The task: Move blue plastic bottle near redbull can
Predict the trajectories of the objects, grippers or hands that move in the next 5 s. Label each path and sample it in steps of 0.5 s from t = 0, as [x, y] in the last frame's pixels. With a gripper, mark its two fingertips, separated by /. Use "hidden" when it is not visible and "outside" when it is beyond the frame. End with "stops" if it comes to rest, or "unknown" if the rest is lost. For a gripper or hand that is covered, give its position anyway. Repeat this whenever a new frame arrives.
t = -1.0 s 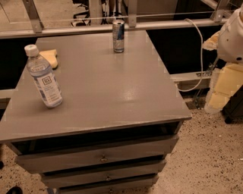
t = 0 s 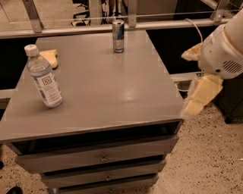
clear plastic water bottle with blue label: [44, 77] [44, 77] [44, 77] [44, 77] [44, 77] [44, 77] [44, 77] [44, 76] [46, 75] [58, 61] [70, 47]
robot gripper: [185, 116]/[183, 56] [144, 110]/[149, 55] [93, 99]/[107, 45] [86, 98]/[100, 45] [70, 97]/[87, 45] [53, 96]/[71, 47] [40, 98]/[58, 51] [32, 90]/[45, 62] [31, 86]/[43, 64] [44, 73]/[57, 51] [57, 59]/[70, 39]

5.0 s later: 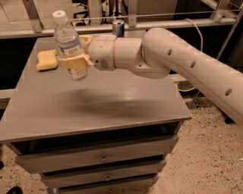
clear plastic water bottle with blue label: [70, 47] [88, 41] [107, 34] [123, 28] [131, 26] [135, 27] [137, 29] [138, 31] [139, 33] [138, 33] [137, 34]
robot gripper: [57, 59]/[70, 39] [75, 53]/[87, 33] [96, 45]/[108, 27] [112, 39]/[125, 21] [120, 34]/[132, 19] [125, 35]/[137, 22] [127, 36]/[139, 23] [128, 37]/[140, 25] [129, 38]/[140, 27] [125, 42]/[144, 26] [126, 45]/[153, 23]

